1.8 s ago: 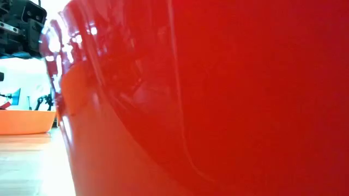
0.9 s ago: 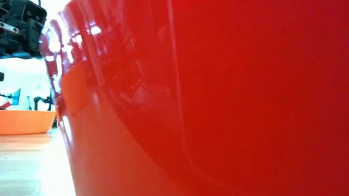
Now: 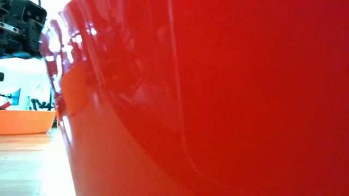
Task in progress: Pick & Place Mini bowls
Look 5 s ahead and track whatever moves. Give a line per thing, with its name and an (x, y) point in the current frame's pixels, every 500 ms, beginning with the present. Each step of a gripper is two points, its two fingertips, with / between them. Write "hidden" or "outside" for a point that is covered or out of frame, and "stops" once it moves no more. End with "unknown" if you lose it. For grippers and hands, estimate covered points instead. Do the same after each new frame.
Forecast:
black robot gripper: (95, 59)/(90, 59) (95, 59)/(90, 59) (95, 59)/(90, 59) (95, 60)/(90, 60) (94, 62)/(88, 62) (90, 64)/(85, 64) (85, 67)/(80, 67) (80, 72)/(74, 72) (71, 79)/(65, 78) (64, 85)/(57, 84) (60, 93)/(53, 93)

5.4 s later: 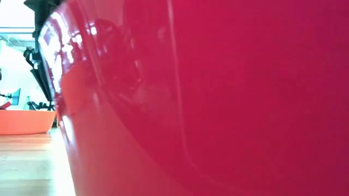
orange mini bowl: (14, 122) (14, 122) (15, 122) (35, 110) (68, 90) hidden hidden hidden hidden hidden hidden
black robot gripper: (59, 101)/(50, 101) (51, 112)/(45, 111) (50, 119)/(45, 117) (65, 109)/(60, 107) (90, 87)/(85, 86) outside outside outside outside outside outside

